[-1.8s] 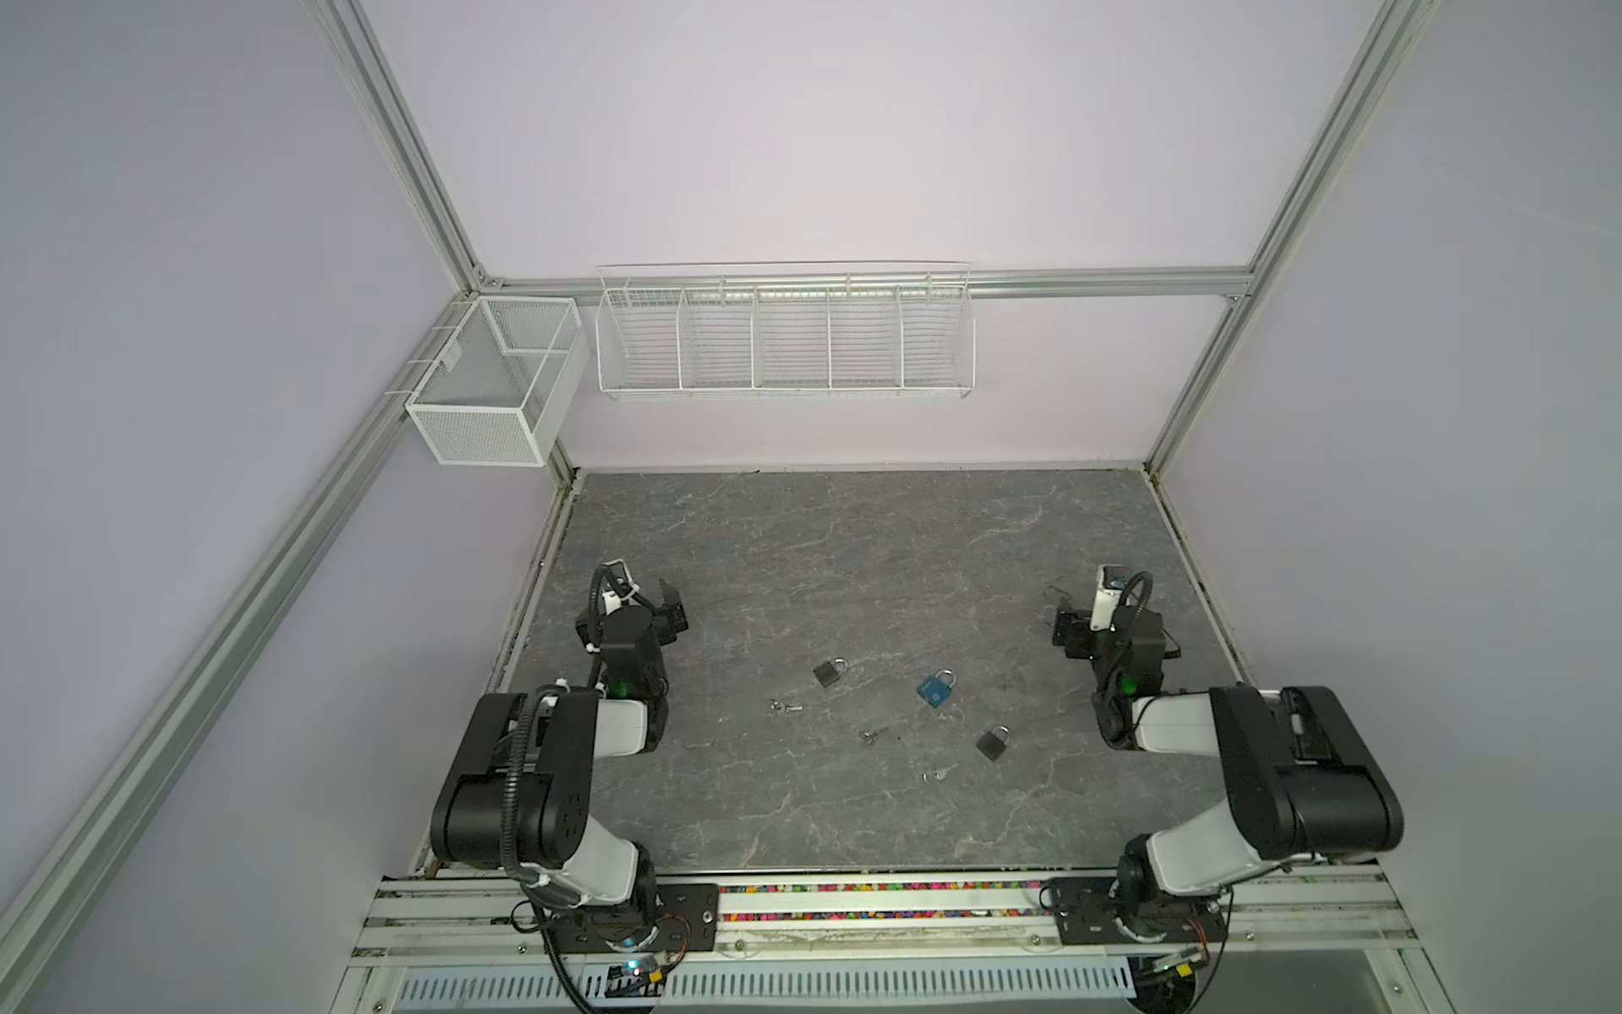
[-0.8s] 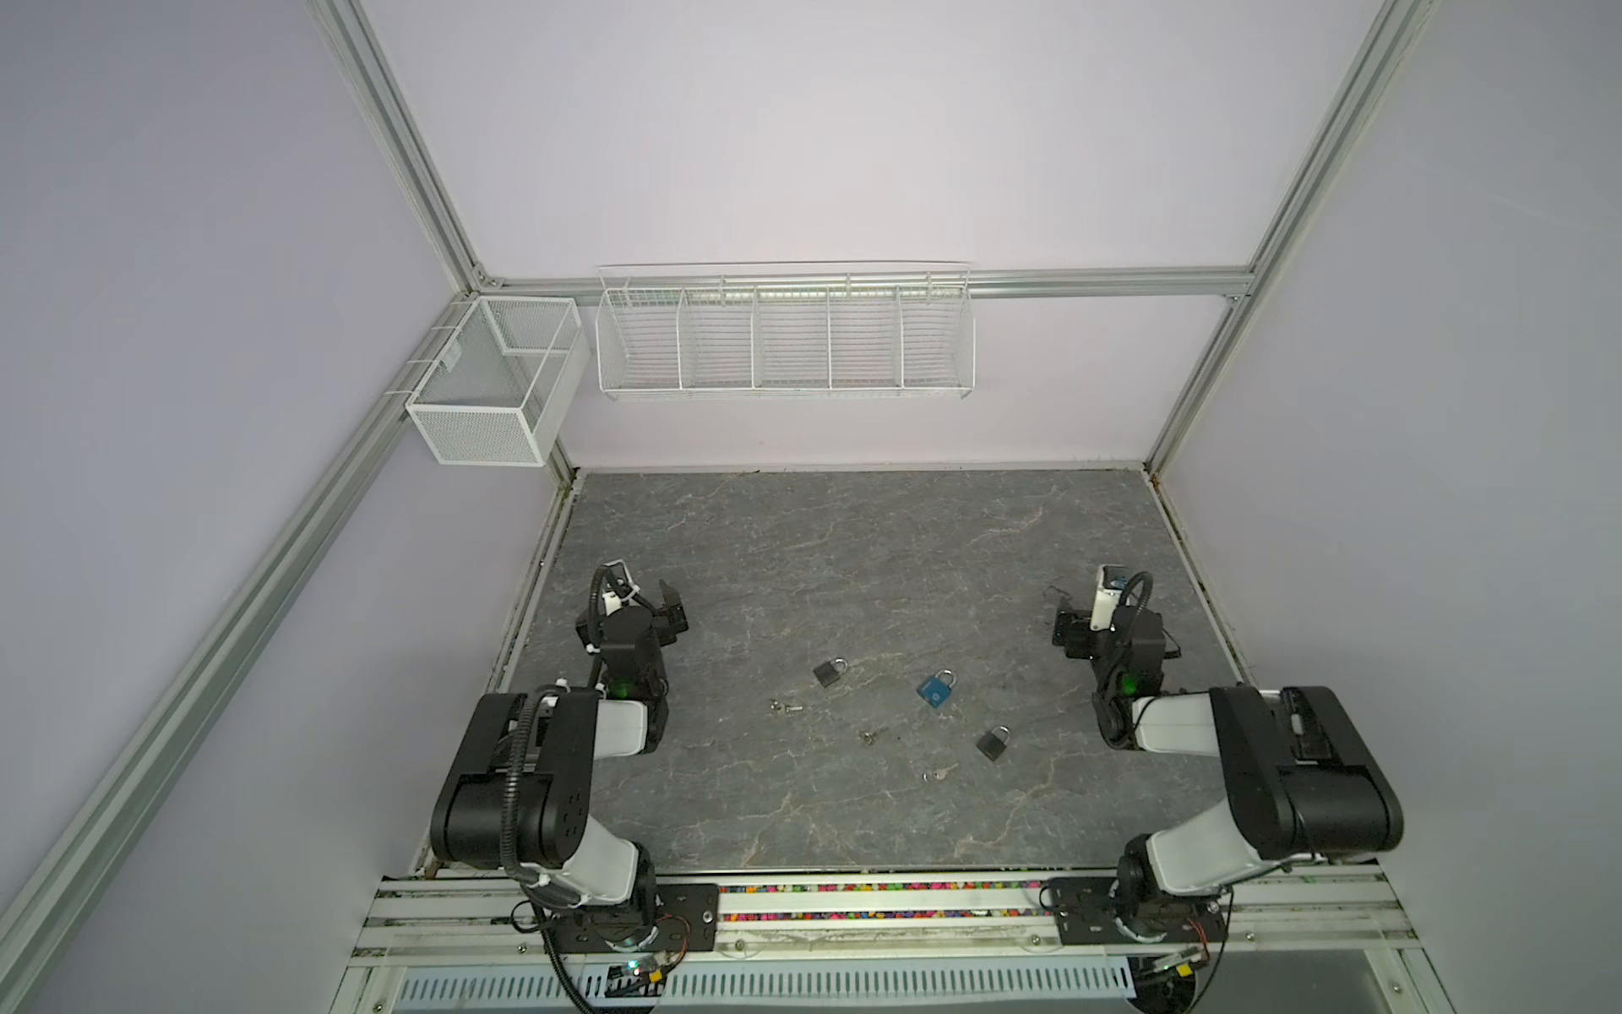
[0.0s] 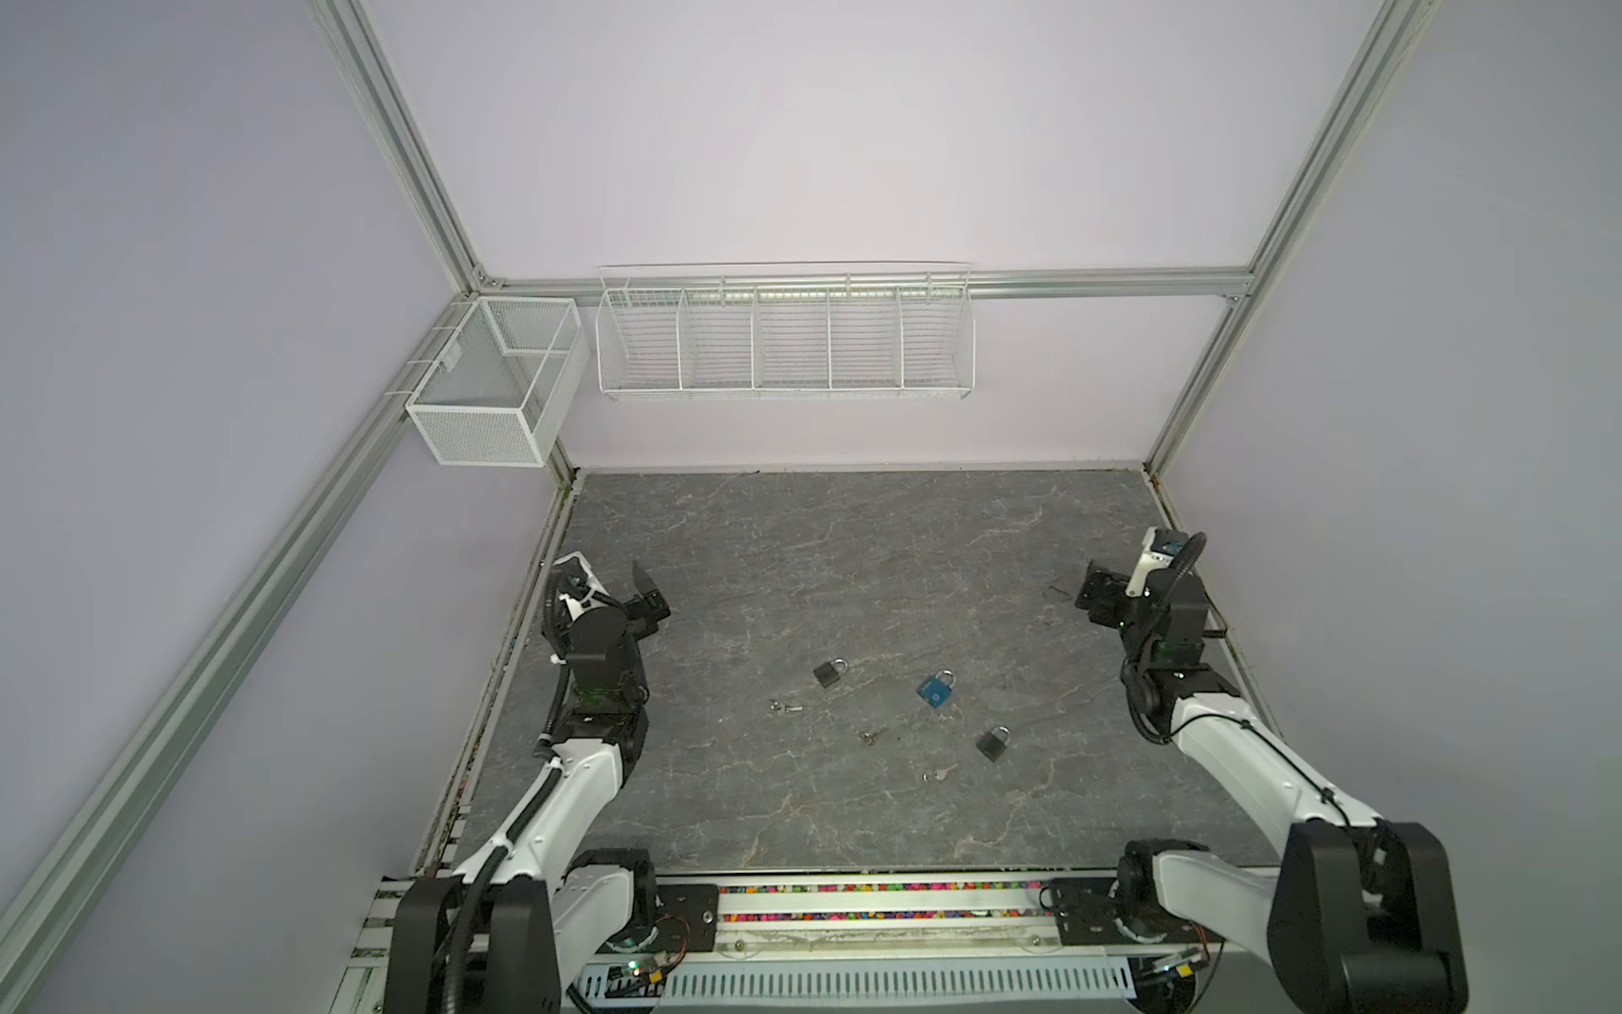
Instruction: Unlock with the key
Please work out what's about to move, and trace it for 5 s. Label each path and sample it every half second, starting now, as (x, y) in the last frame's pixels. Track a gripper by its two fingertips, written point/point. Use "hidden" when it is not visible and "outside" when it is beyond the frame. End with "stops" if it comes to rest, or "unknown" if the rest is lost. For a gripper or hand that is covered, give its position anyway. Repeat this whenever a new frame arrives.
robot's left gripper: (568, 596)/(635, 567) (594, 610)/(650, 573) (668, 631)/(721, 609) (709, 659)/(758, 643) (751, 673)/(803, 662) (768, 674)/(820, 665) stops
robot's right gripper: (1091, 563)/(1149, 579) (1078, 596)/(1125, 626) (987, 648)/(1039, 666) (926, 725)/(985, 736) (898, 749)/(955, 769) (914, 765)/(951, 779) (921, 772)/(950, 782) (934, 778)/(961, 786) stops

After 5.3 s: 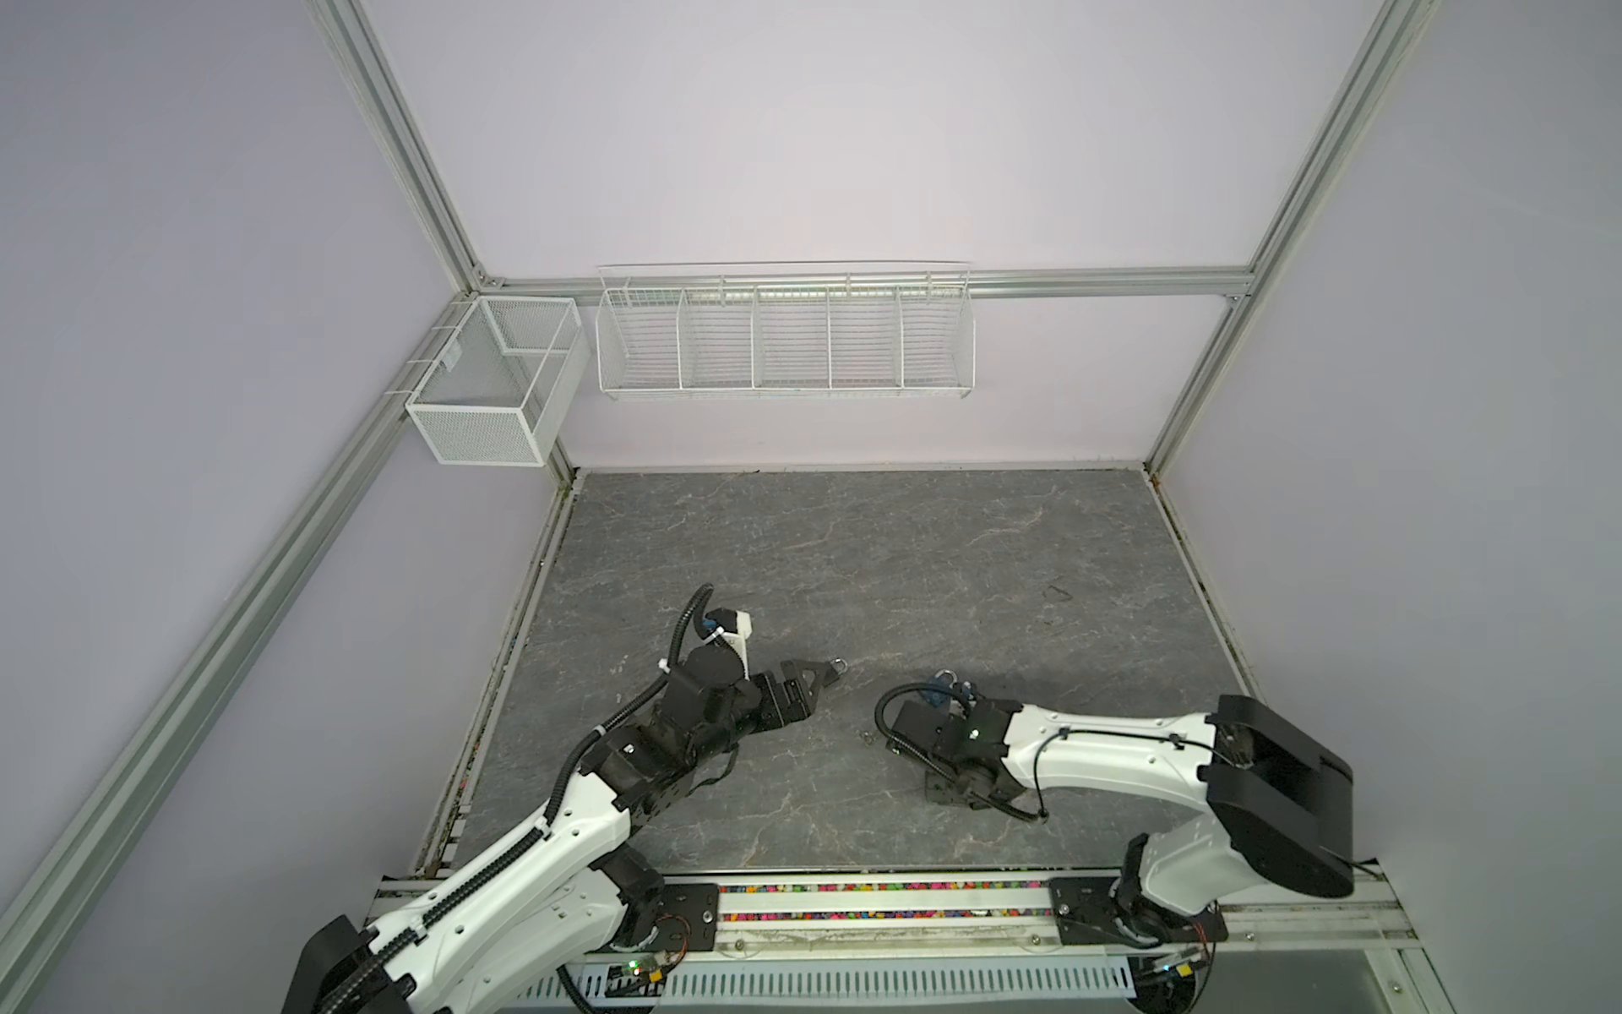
robot's left gripper: (766, 684)/(821, 669) (767, 684)/(821, 668) (768, 687)/(822, 671) (769, 686)/(823, 670) (770, 684)/(824, 668) (770, 685)/(824, 669) (774, 686)/(828, 669) (778, 687)/(832, 669) (841, 682)/(886, 660) (884, 661)/(921, 642) (908, 655)/(934, 640)
robot's right gripper: (951, 783)/(968, 785) (956, 784)/(979, 786) (954, 783)/(972, 785) (967, 784)/(980, 786) (971, 781)/(985, 783) (970, 778)/(983, 780) (973, 777)/(979, 777) (970, 771)/(972, 771) (966, 727)/(968, 727) (949, 689)/(951, 688) (931, 675)/(933, 674)

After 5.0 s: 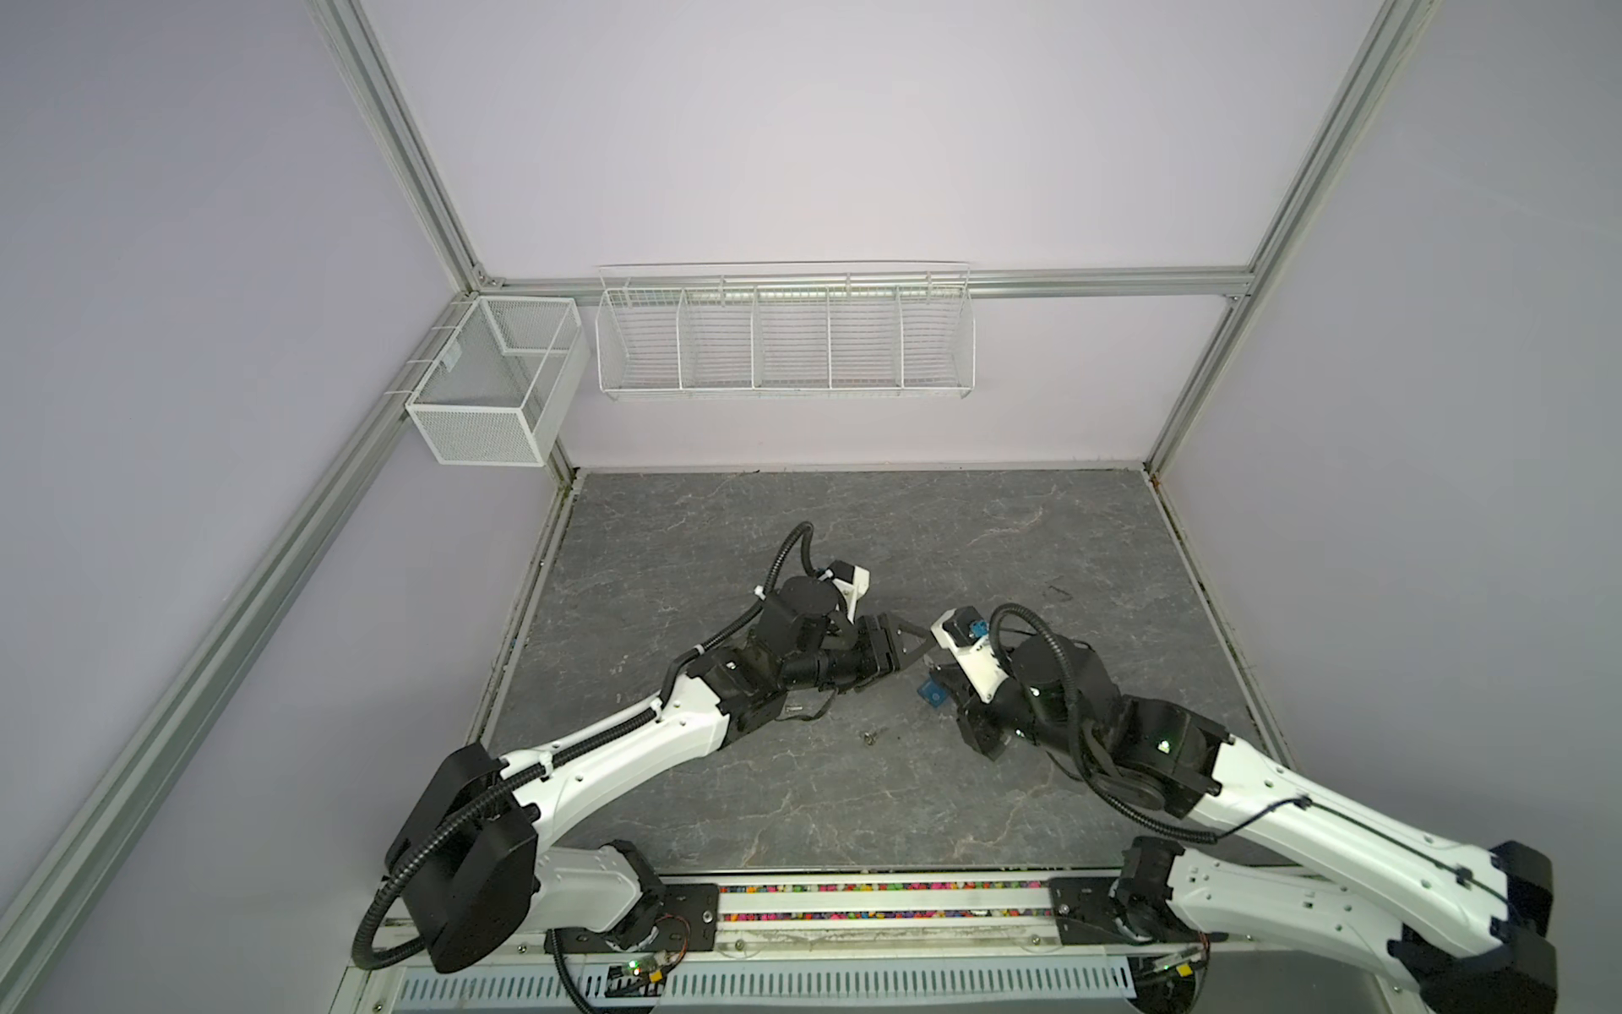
small silver key: (928, 664) (920, 662) (917, 662) (926, 639) (939, 604) (954, 594) (964, 602) stops
robot's left gripper: (907, 656)/(933, 641) (918, 644)/(930, 636) (926, 642)/(928, 640) (932, 617)/(934, 616) (942, 568)/(945, 568) (965, 566)/(967, 567) (980, 580)/(981, 581) stops
robot's right gripper: (932, 675)/(934, 673) (928, 676)/(929, 674) (926, 677)/(927, 675) (925, 687)/(956, 656) (938, 667)/(973, 647) (954, 659)/(967, 641) (967, 626)/(973, 611) (963, 621)/(966, 609) stops

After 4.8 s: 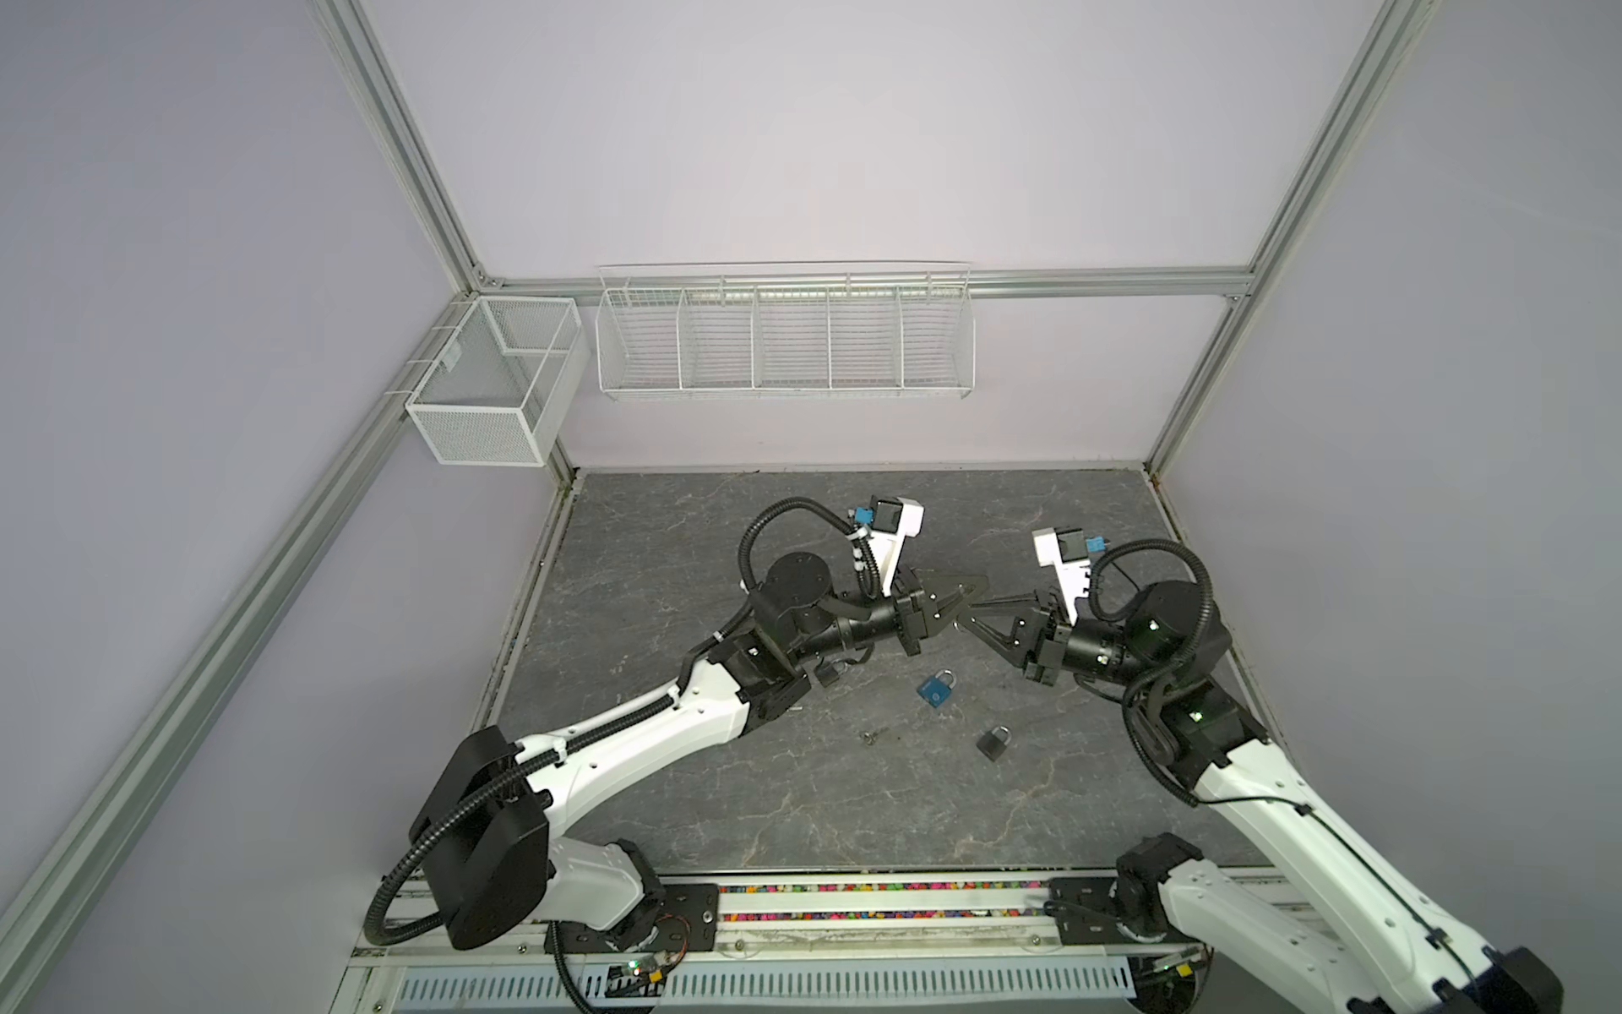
small silver key: (966, 603) (975, 613) (1026, 666) (1078, 714) (1083, 730) (1082, 735) (1082, 735) (1078, 732) (1066, 721) (1024, 703) (947, 684)
black padlock: (993, 743) (993, 743) (993, 743) (993, 743) hidden hidden hidden hidden hidden hidden (897, 662)
robot's left gripper: (985, 583)/(986, 584) (959, 566)/(981, 584) (917, 625)/(952, 635) (966, 697)/(1007, 716) (978, 725)/(1017, 750) (981, 730)/(1013, 754) (983, 734)/(1008, 753) (984, 738)/(1004, 752) (977, 714)/(997, 722) (918, 642)/(938, 638) (885, 632)/(901, 621)
robot's right gripper: (957, 614)/(957, 612) (967, 623)/(967, 622) (1024, 678)/(1026, 678) (1083, 728)/(1087, 729) (1083, 748)/(1086, 749) (1083, 748)/(1086, 749) (1083, 748)/(1087, 750) (1084, 750)/(1088, 751) (1084, 744)/(1088, 745) (1029, 712)/(1032, 712) (943, 693)/(946, 693)

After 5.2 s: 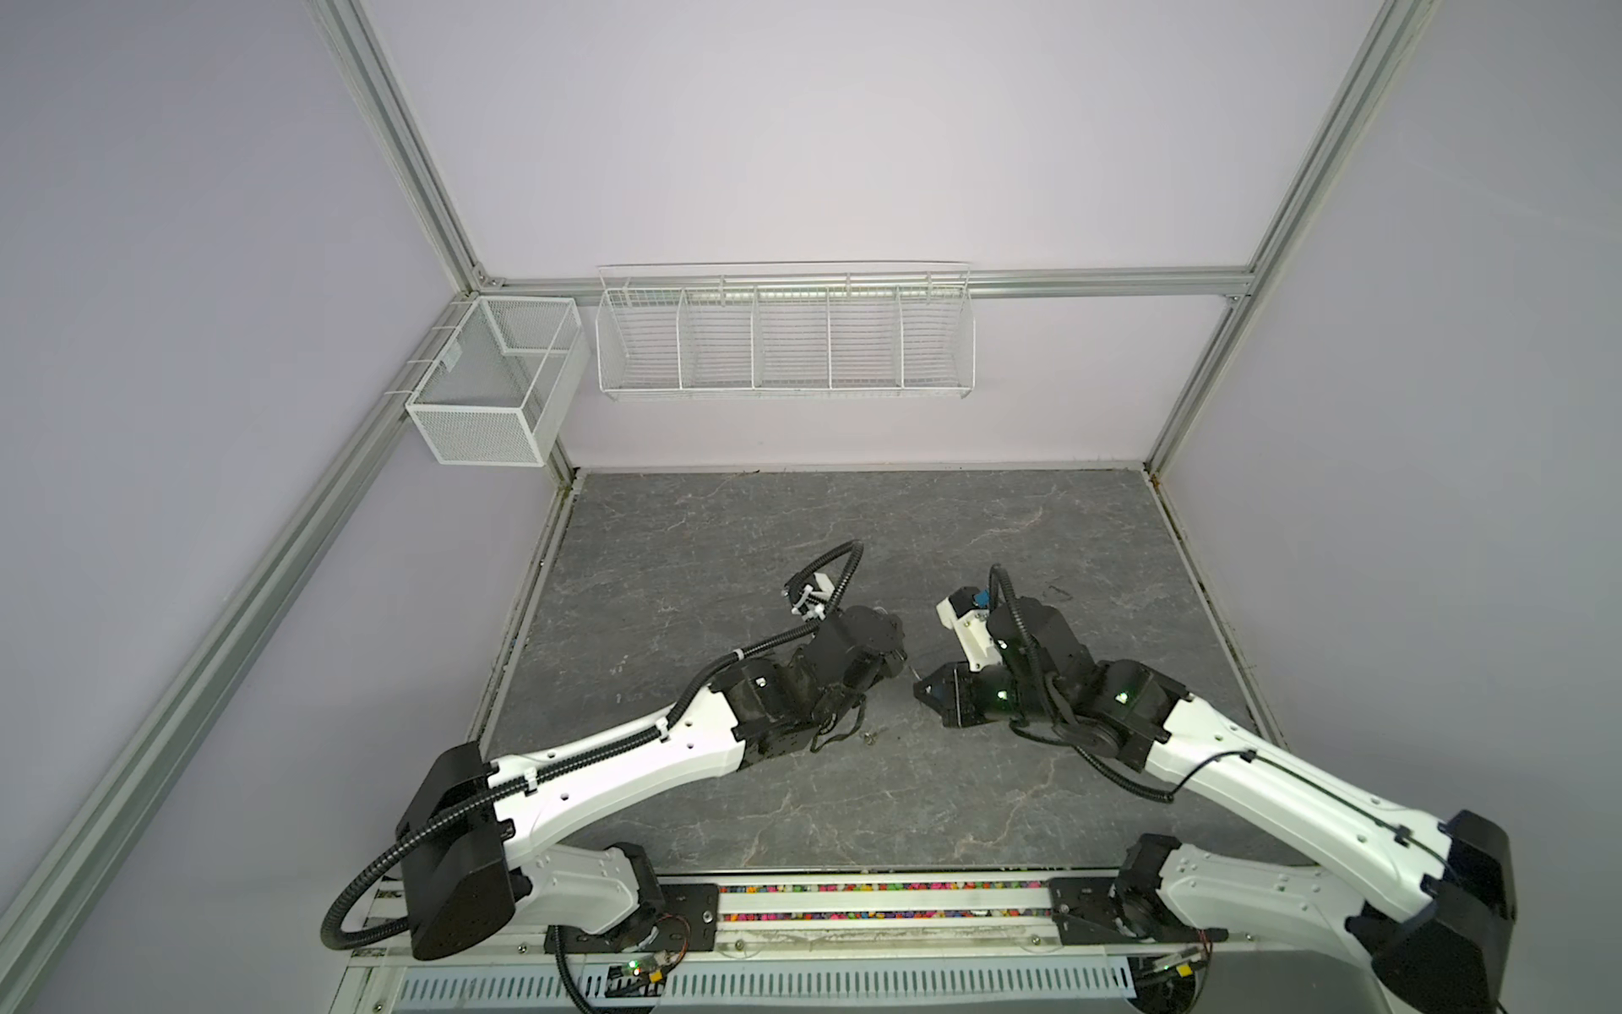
small silver key: (915, 679) (897, 667) (892, 662) stops
robot's right gripper: (915, 691)/(918, 691) (896, 674)/(899, 674) (891, 666)/(893, 666) (891, 666)/(894, 666) (890, 664)/(893, 664) (892, 667)/(894, 667) (891, 663)/(893, 663) (888, 658)/(890, 658) (882, 672)/(895, 669) (888, 664)/(902, 658) (886, 656)/(893, 653)

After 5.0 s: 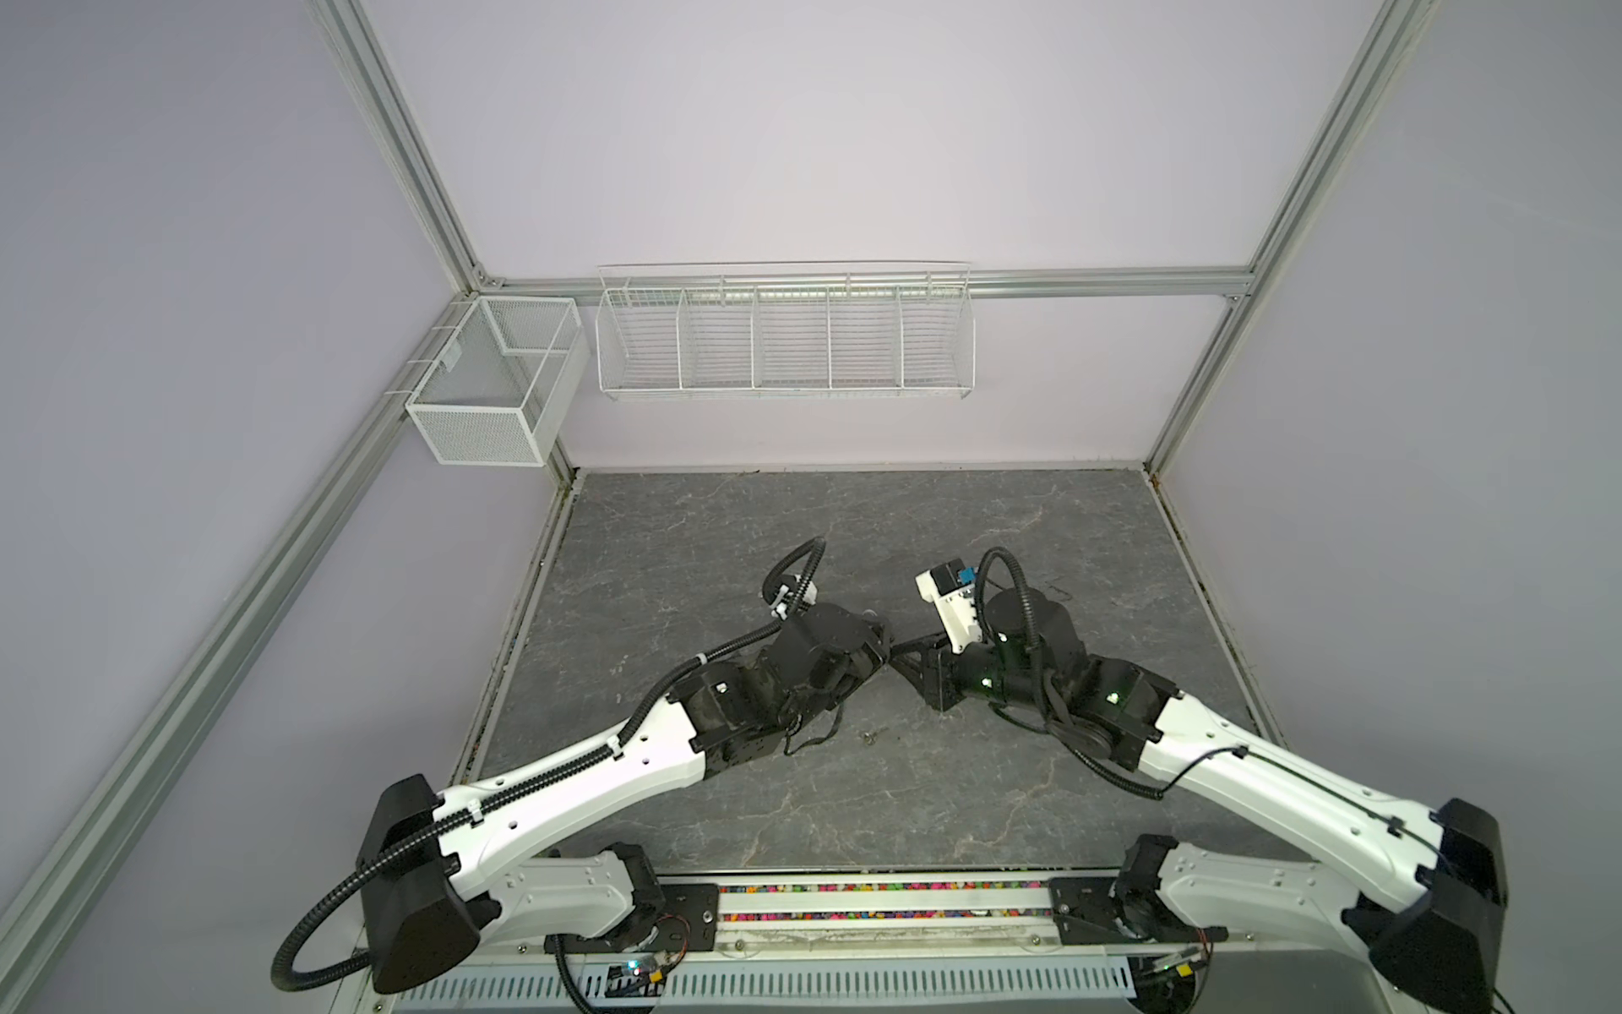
robot's left gripper: (871, 638)/(885, 625) (869, 638)/(882, 624) (869, 636)/(882, 621) (867, 636)/(878, 621) (863, 635)/(874, 620) (863, 629)/(873, 614) (865, 626)/(873, 611) (849, 627)/(862, 614) (869, 612)/(887, 617) (893, 633)/(911, 649) (901, 635)/(918, 652)
robot's right gripper: (886, 656)/(893, 653) (884, 650)/(886, 649) (881, 645)/(883, 644) (879, 646)/(880, 646) (875, 646)/(876, 646) (875, 640)/(876, 640) (877, 638)/(878, 638) (889, 650)/(908, 646) (922, 639)/(965, 620) (924, 622)/(978, 598) (904, 610)/(966, 580)

